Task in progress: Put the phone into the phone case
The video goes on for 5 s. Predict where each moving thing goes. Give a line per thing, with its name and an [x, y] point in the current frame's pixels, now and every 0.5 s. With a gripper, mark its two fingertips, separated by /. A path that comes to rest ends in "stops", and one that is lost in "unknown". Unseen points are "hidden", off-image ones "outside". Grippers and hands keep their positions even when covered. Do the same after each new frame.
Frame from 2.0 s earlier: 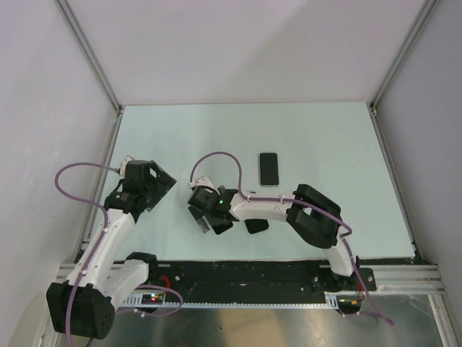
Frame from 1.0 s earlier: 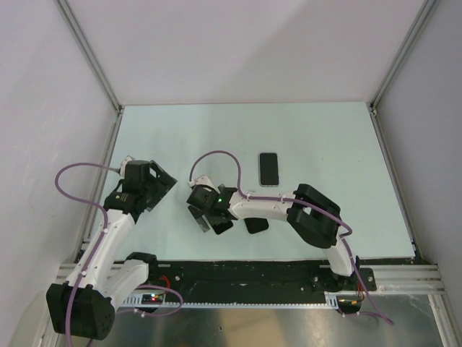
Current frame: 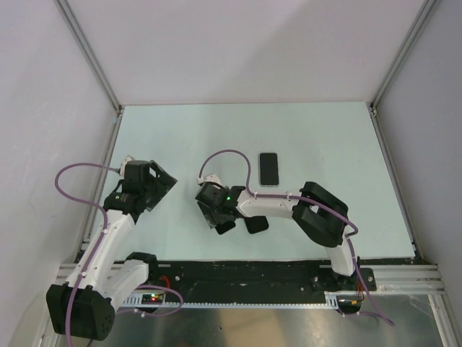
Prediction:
black phone: [218, 215] [224, 211] [241, 208] [276, 206] [279, 207] [278, 207] [276, 206] [259, 213] [245, 215] [235, 216] [229, 225]
black phone case: [253, 213] [253, 213] [253, 213] [253, 213] [253, 213] [253, 213] [252, 213] [237, 221] [226, 221] stops
robot's left gripper: [160, 197]/[174, 180] [162, 202]/[176, 185] [170, 201]/[186, 186] [217, 176]/[228, 172] [235, 188]/[244, 189] [235, 192]/[244, 195] [239, 198]/[240, 198] [219, 209]/[219, 209] [208, 211]/[209, 212] [199, 203]/[207, 203] [191, 195]/[198, 194]
robot's right gripper: [214, 221]/[229, 212] [219, 216]/[235, 208] [231, 210]/[249, 203] [269, 210]/[287, 207] [270, 211]/[289, 209] [270, 211]/[288, 209] [268, 210]/[286, 208] [253, 220]/[270, 213] [240, 223]/[255, 214] [230, 222]/[245, 212] [225, 233]/[238, 221]

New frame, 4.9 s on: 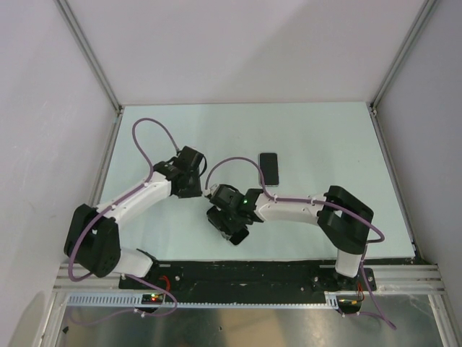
robot's left gripper: [191, 195]/[198, 194] [191, 195]/[198, 194] [194, 195]/[200, 194] [197, 197]/[203, 197] [199, 202]/[206, 201] [203, 204]/[209, 203] [210, 212]/[212, 212] [216, 213]/[217, 213] [212, 215]/[213, 215] stops
robot's right gripper: [225, 234]/[239, 222] [225, 231]/[239, 219] [225, 229]/[239, 218] [224, 227]/[238, 216] [223, 225]/[240, 213] [223, 224]/[241, 211] [224, 203]/[240, 196] [225, 198]/[236, 196] [225, 202]/[235, 200] stops

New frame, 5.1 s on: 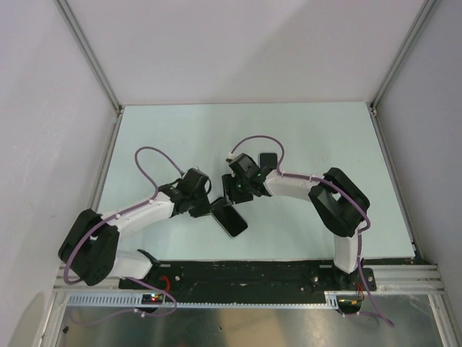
robot's left gripper: [211, 212]/[212, 212] [212, 212]/[213, 212] [212, 212]/[213, 212] [216, 207]/[216, 207] [213, 194]/[214, 194] [210, 191]/[210, 191] [211, 201]/[211, 201] stops
robot's right gripper: [224, 204]/[236, 202] [225, 203]/[235, 202] [225, 204]/[235, 202] [225, 204]/[235, 202] [236, 191]/[246, 190] [251, 226]/[260, 226] [245, 229]/[252, 229] stops

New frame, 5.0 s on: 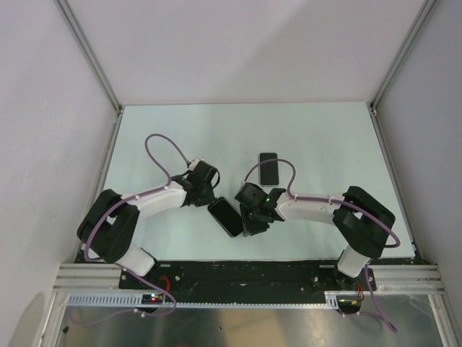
black phone: [228, 217] [224, 214] [222, 211] [222, 211] [224, 214] [234, 226] [234, 226] [234, 226] [233, 227] [230, 225] [227, 224]
black phone case: [228, 217] [224, 214] [222, 211] [222, 211] [224, 214] [234, 226] [234, 226] [234, 226] [233, 227] [230, 225] [227, 224]
robot's left gripper: [212, 202]/[212, 202] [218, 205]/[218, 205] [203, 192]/[203, 192] [203, 194]/[203, 194] [209, 199]/[209, 199] [215, 212]/[215, 212] [214, 214]/[214, 214] [213, 214]/[213, 214] [213, 215]/[213, 215] [210, 214]/[210, 214] [207, 212]/[207, 212]
robot's right gripper: [245, 233]/[251, 232] [245, 228]/[251, 227] [242, 224]/[248, 224] [242, 223]/[247, 223] [246, 217]/[251, 217] [254, 205]/[258, 205] [258, 232]/[267, 233] [251, 235]/[257, 237] [252, 236]/[255, 236] [250, 231]/[252, 231] [246, 225]/[248, 225]

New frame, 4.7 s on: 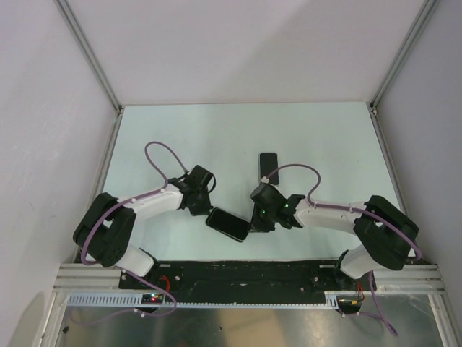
robot's right gripper: [249, 228]/[250, 229] [246, 224]/[247, 224] [246, 224]/[247, 224] [246, 225]/[247, 225] [245, 223]/[247, 223] [240, 210]/[248, 210] [245, 222]/[252, 221] [243, 229]/[246, 229] [243, 230]/[245, 231] stops

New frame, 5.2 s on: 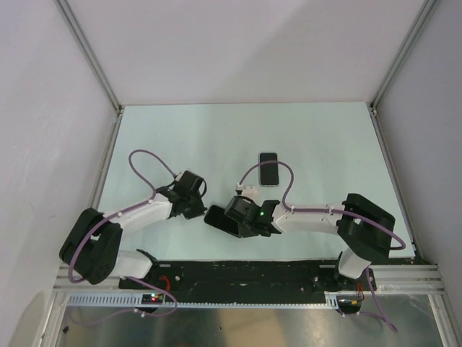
robot's left gripper: [203, 213]/[203, 213] [201, 220]/[201, 220] [210, 227]/[210, 227] [208, 215]/[208, 215] [209, 211]/[209, 211] [209, 218]/[209, 218] [213, 222]/[213, 222] stops
robot's right gripper: [243, 231]/[245, 231] [245, 200]/[249, 200] [245, 211]/[249, 211] [244, 223]/[247, 223] [252, 218]/[255, 218] [243, 227]/[246, 226] [242, 230]/[245, 229] stops

